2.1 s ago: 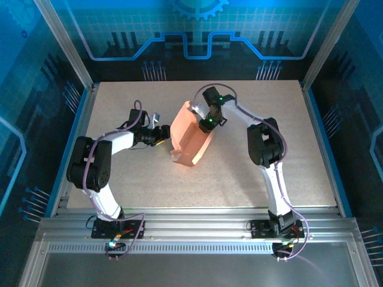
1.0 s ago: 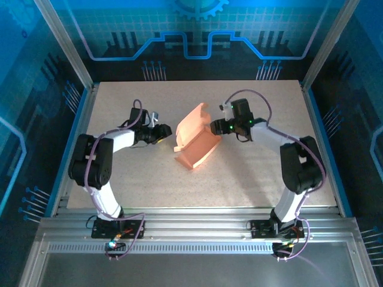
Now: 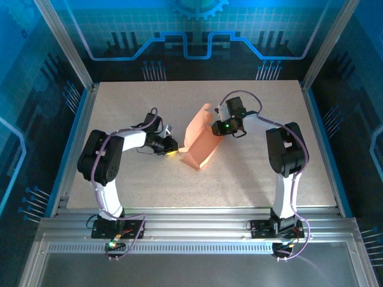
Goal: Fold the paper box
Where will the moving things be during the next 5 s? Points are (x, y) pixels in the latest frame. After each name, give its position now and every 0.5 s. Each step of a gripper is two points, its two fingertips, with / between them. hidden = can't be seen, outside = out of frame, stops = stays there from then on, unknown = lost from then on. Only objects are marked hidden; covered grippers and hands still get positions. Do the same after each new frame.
salmon-pink paper box: (202, 138) (198, 130) (199, 130) (199, 131) (200, 132) (200, 132) (201, 132) (200, 132) (200, 130) (199, 130) (198, 128)
robot's left gripper: (176, 151)/(178, 150) (174, 150)/(179, 148) (168, 138)/(173, 136) (173, 133)/(174, 133) (181, 141)/(182, 140) (182, 142)/(184, 140) (181, 141)/(185, 139) (180, 144)/(183, 141) (173, 141)/(177, 137) (167, 126)/(167, 126) (177, 134)/(177, 134)

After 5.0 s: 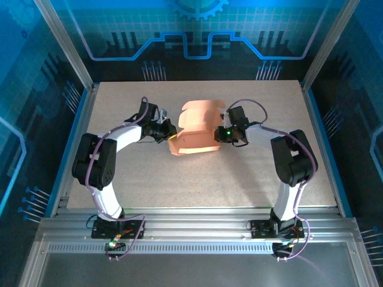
robot's left gripper: (177, 134)/(177, 134) (182, 137)/(182, 137) (181, 135)/(181, 135) (168, 131)/(171, 129) (167, 147)/(170, 145) (168, 146)/(170, 144) (168, 147)/(170, 145) (168, 148)/(171, 146) (166, 147)/(168, 145) (181, 153)/(182, 153) (186, 151)/(186, 150)
robot's right gripper: (216, 137)/(217, 137) (212, 137)/(213, 137) (208, 141)/(210, 141) (214, 139)/(215, 139) (216, 139)/(218, 139) (222, 138)/(224, 138) (223, 141)/(224, 141) stops

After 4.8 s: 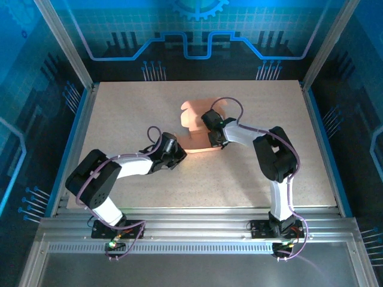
salmon-pink paper box: (202, 126) (203, 127) (202, 128) (200, 129) (201, 129) (202, 129) (202, 129) (202, 129) (198, 130) stops
robot's left gripper: (184, 155)/(184, 155) (188, 148)/(188, 148) (194, 145)/(194, 145) (185, 138)/(188, 136) (151, 156)/(158, 149) (163, 149)/(166, 140) (172, 143)/(174, 137) (179, 142)/(180, 135) (183, 142)/(186, 136) (183, 145)/(186, 141) (181, 145)/(184, 141)

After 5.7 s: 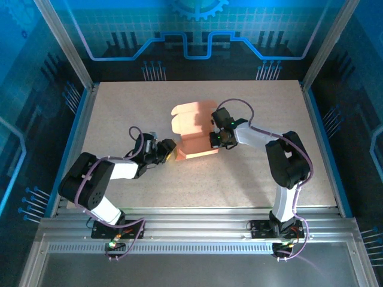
salmon-pink paper box: (196, 130) (197, 128) (200, 123) (200, 126) (194, 129) (191, 128) (186, 129) (183, 129) (182, 128) (183, 123) (185, 119)
robot's left gripper: (171, 151)/(175, 145) (155, 148)/(159, 139) (169, 145)/(170, 138) (176, 140)/(178, 135) (179, 144)/(182, 141) (178, 148)/(182, 144) (178, 149)/(181, 146) (177, 147)/(177, 146) (176, 147)/(177, 147) (176, 146)/(176, 146) (182, 137)/(183, 137)
robot's right gripper: (215, 143)/(216, 143) (214, 143)/(215, 143) (214, 142)/(215, 142) (214, 144)/(214, 143) (214, 141)/(215, 141) (215, 137)/(215, 137) (212, 135)/(213, 135) (207, 135)/(208, 134) (196, 137)/(209, 131) (203, 130)/(221, 127) (217, 127)/(227, 134)

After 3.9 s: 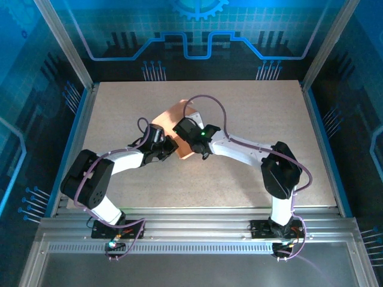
salmon-pink paper box: (181, 129) (183, 124) (184, 120) (183, 117) (182, 117) (182, 118) (182, 118) (182, 117) (183, 116) stops
robot's left gripper: (176, 147)/(177, 147) (176, 147)/(176, 147) (179, 142)/(180, 141) (180, 131)/(181, 130) (179, 134)/(179, 134) (178, 135)/(178, 135) (178, 136)/(178, 135) (177, 136)/(180, 132) (173, 140)/(181, 134) (169, 146)/(177, 137) (174, 142)/(178, 137)
robot's right gripper: (198, 136)/(208, 132) (198, 130)/(217, 125) (221, 127)/(233, 133) (212, 123)/(228, 124) (224, 121)/(242, 122) (205, 122)/(222, 117) (207, 122)/(209, 122) (209, 121)/(210, 120) (211, 122)/(212, 122) stops

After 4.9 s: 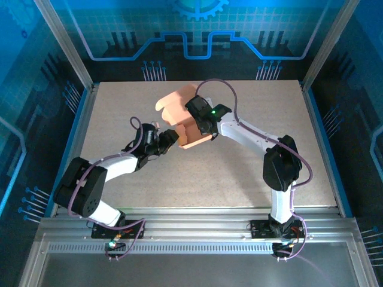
salmon-pink paper box: (186, 116) (183, 117) (181, 118) (180, 119) (182, 120) (181, 121) (179, 119) (178, 117) (182, 118) (186, 119) (189, 120)
robot's left gripper: (173, 142)/(178, 136) (179, 140)/(182, 137) (183, 142)/(183, 141) (180, 142)/(184, 136) (178, 140)/(181, 136) (179, 140)/(180, 139) (180, 143)/(180, 142) (178, 136)/(178, 136) (187, 132)/(187, 132) stops
robot's right gripper: (212, 123)/(213, 122) (212, 124)/(212, 123) (207, 123)/(207, 122) (207, 123)/(208, 122) (209, 123)/(209, 123) (209, 123)/(209, 123) (200, 127)/(210, 122) (228, 117)/(243, 119) (204, 132)/(211, 136) (196, 127)/(201, 132) (193, 126)/(197, 130)

